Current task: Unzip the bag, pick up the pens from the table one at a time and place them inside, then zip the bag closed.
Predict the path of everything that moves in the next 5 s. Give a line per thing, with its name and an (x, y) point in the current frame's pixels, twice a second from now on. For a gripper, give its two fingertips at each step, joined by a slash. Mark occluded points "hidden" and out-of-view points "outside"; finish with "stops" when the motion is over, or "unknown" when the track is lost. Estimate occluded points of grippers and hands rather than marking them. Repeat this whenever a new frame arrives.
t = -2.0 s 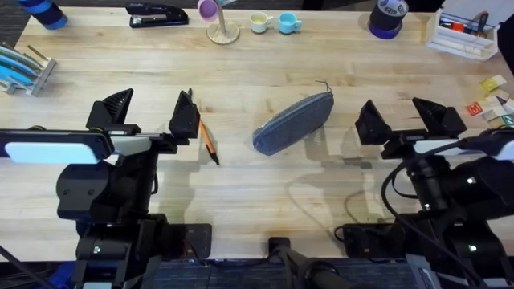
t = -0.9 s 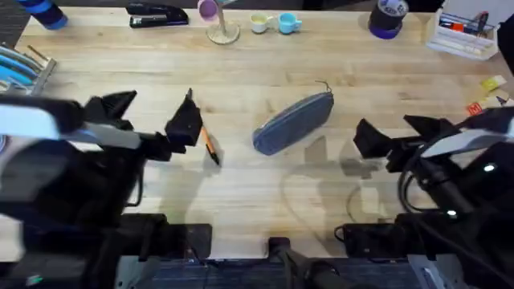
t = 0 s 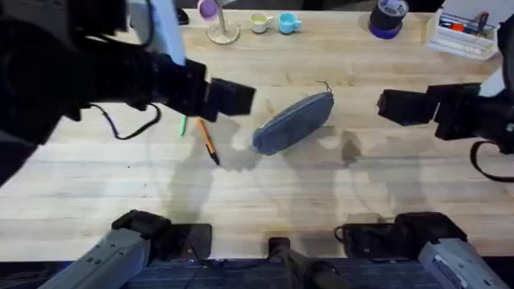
robot's left gripper: (206, 82)/(246, 95) (234, 101)/(263, 134) (238, 104)/(265, 134) (244, 116)/(267, 139) (254, 123)/(276, 145) (257, 120)/(277, 141) (270, 128)/(270, 128) stops
robot's right gripper: (384, 95)/(430, 92) (384, 92)/(431, 89) (384, 92)/(431, 89) (384, 92)/(431, 89) (384, 92)/(431, 89) (384, 92)/(431, 89) (380, 87)/(426, 84) (354, 69)/(390, 72) (341, 62)/(373, 68) (338, 56)/(369, 62) (317, 73)/(344, 79)

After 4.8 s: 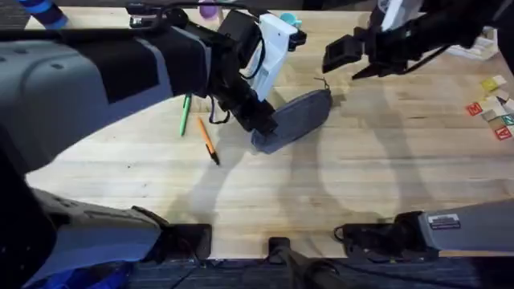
robot's right gripper: (325, 67)/(353, 73) (305, 76)/(331, 79) (305, 77)/(328, 81) (316, 82)/(317, 82) (317, 84)/(317, 84) (315, 71)/(315, 71) (281, 89)/(282, 89) (273, 93)/(273, 93) (288, 99)/(291, 98) (338, 95)/(386, 91) (356, 93)/(407, 91)

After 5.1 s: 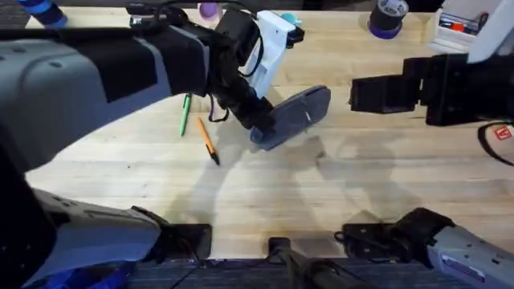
robot's left gripper: (270, 125)/(270, 125) (270, 125)/(270, 125) (270, 125)/(270, 125) (270, 125)/(270, 125) (270, 125)/(270, 125) (270, 125)/(270, 125) (270, 125)/(270, 125) (270, 125)/(270, 125) (270, 125)/(270, 125) (268, 123)/(272, 127) (259, 114)/(280, 136)
robot's right gripper: (355, 93)/(406, 92) (335, 114)/(381, 111) (304, 115)/(342, 112) (294, 108)/(321, 106) (302, 109)/(307, 108) (304, 109)/(304, 109) (287, 107)/(287, 107) (264, 130)/(264, 130) (259, 159)/(278, 139) (293, 129)/(331, 94) (298, 127)/(336, 91)

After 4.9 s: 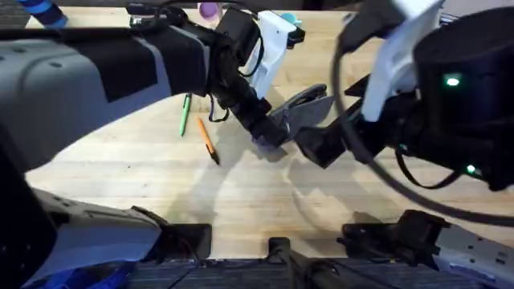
robot's left gripper: (260, 114)/(281, 137) (247, 91)/(271, 118) (229, 92)/(256, 119) (229, 92)/(255, 119) (229, 92)/(255, 119) (229, 92)/(255, 119) (229, 92)/(255, 119) (229, 92)/(255, 119) (228, 92)/(255, 119) (196, 90)/(232, 106) (162, 92)/(202, 100)
robot's right gripper: (303, 123)/(343, 90) (301, 113)/(330, 71) (314, 98)/(335, 65) (335, 84)/(336, 34) (322, 67)/(322, 66) (311, 89)/(311, 89) (304, 100)/(304, 100) (305, 110)/(298, 90) (308, 118)/(297, 85) (310, 117)/(301, 78) (313, 97)/(328, 54)

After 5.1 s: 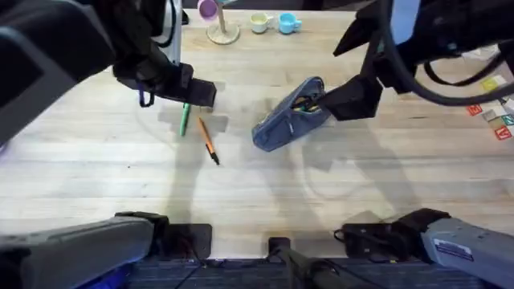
green pen: (186, 112) (186, 112) (186, 112) (192, 107) (219, 83) (255, 65) (298, 71) (311, 81) (305, 95) (304, 103) (304, 100)
robot's left gripper: (162, 93)/(201, 101) (167, 101)/(202, 108) (168, 111)/(201, 111) (187, 109)/(187, 109) (192, 85)/(192, 85) (261, 56)/(261, 56) (319, 56)/(319, 56) (318, 88)/(318, 89) (304, 104)/(304, 104) (288, 96)/(315, 117) (280, 76)/(310, 98)
robot's right gripper: (314, 96)/(332, 52) (316, 96)/(335, 51) (315, 97)/(334, 52) (315, 96)/(333, 51) (341, 89)/(373, 35) (379, 123)/(417, 63) stops

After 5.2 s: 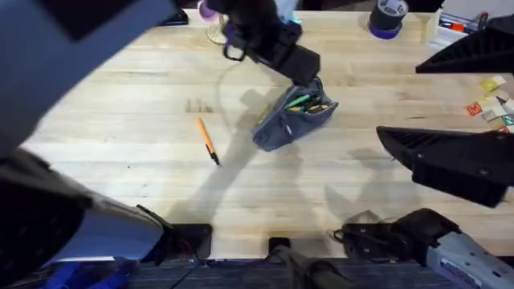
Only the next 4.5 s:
orange pen with black cap: (209, 141) (209, 141) (209, 141) (209, 141) (209, 141) (209, 141) (206, 143) (213, 116) (256, 70) (304, 61)
robot's left gripper: (261, 61)/(298, 79) (187, 80)/(237, 75) (178, 106)/(219, 95) (191, 128)/(227, 119) (184, 130)/(218, 120) (187, 136)/(220, 125) (202, 130)/(204, 130) (207, 117)/(207, 117) (260, 33)/(260, 33) (326, 29)/(326, 29)

